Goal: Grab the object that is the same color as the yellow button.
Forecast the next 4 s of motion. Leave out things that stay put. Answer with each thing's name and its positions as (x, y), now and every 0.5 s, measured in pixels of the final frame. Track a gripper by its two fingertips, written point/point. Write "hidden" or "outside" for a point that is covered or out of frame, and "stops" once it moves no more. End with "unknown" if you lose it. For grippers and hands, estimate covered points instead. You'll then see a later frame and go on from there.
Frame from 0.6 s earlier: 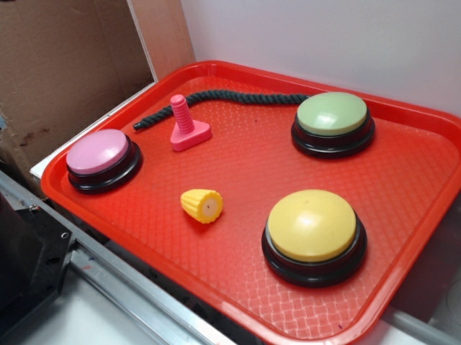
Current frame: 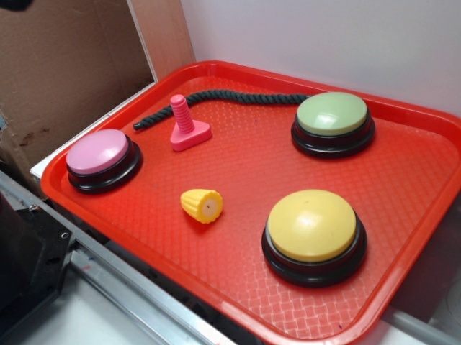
yellow toy corn piece: (202, 206) (202, 206) (202, 206) (202, 206) (202, 206) (202, 206) (220, 193) (166, 143) (134, 113)
robot's right gripper: outside/(27, 3) (70, 1)/(90, 20) (153, 88)/(135, 120) (198, 159)/(157, 192) (212, 190)/(173, 225) (230, 189)/(188, 225) (248, 195)/(212, 226) (228, 194)/(201, 220) (99, 66)/(90, 89)

